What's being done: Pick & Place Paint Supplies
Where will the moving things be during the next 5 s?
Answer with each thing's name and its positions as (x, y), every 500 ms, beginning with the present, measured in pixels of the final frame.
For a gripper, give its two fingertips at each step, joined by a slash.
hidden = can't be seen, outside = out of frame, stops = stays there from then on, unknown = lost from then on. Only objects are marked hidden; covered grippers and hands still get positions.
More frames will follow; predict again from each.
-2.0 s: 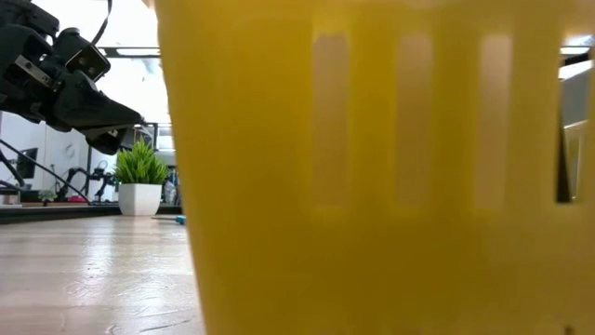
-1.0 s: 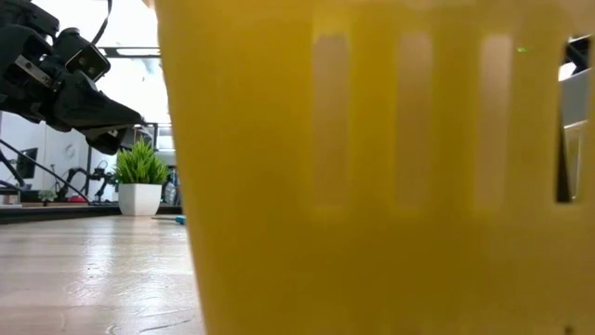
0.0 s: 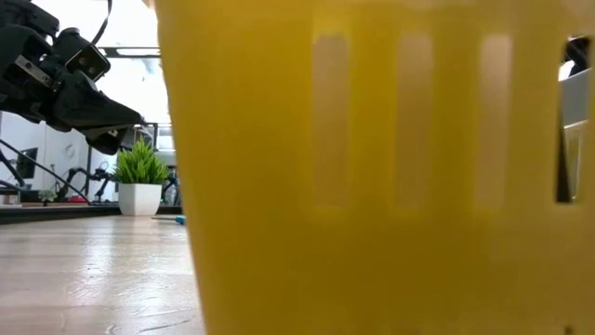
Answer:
robot's right gripper: outside (589, 212)/(592, 212) (539, 149)/(542, 149) (544, 66)/(547, 67) outside outside outside outside outside outside outside

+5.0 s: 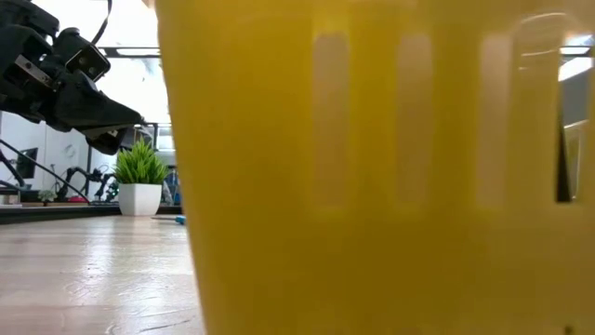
robot's right gripper: outside (484, 157)/(489, 156) (498, 196)/(496, 192) (504, 221)/(496, 217) (495, 227)/(488, 223) (492, 232)/(487, 230) (490, 232)/(490, 232) (474, 213)/(474, 212) (440, 146)/(441, 146) (536, 70)/(536, 71) outside

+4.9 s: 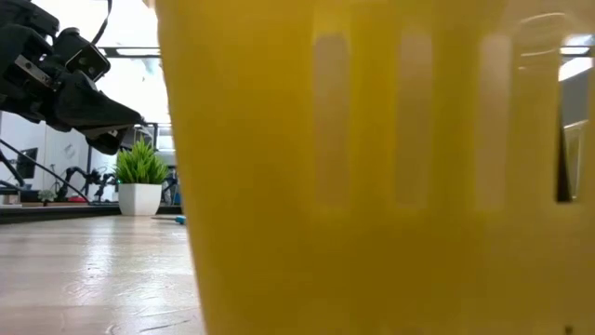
robot's right gripper: outside outside outside outside outside outside (545, 135)/(546, 133) (546, 192)/(543, 190) (544, 211)/(538, 208) (557, 222)/(550, 218) (565, 238)/(550, 231)

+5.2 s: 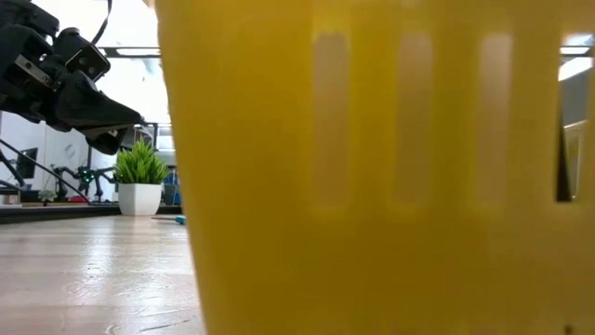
robot's right gripper: (564, 239)/(549, 233) (557, 237)/(554, 236) (557, 238)/(552, 236) (537, 206)/(533, 204) (496, 116)/(500, 117) outside outside outside outside outside (593, 75)/outside

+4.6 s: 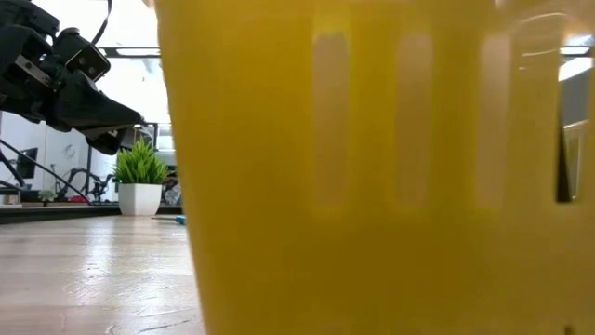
robot's right gripper: outside (555, 87)/(565, 87) (433, 120)/(441, 120) (438, 181)/(445, 183) (434, 207)/(444, 209) (427, 237)/(436, 235) (428, 246)/(437, 245) (435, 247)/(436, 247) (435, 247)/(436, 247) (434, 220)/(435, 220) (470, 154)/(471, 154)

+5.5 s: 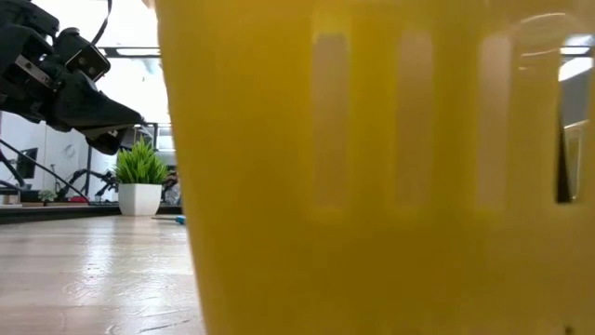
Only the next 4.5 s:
robot's right gripper: outside outside outside outside outside outside outside (475, 127)/(473, 126) (408, 141)/(406, 140) (395, 169)/(393, 168)

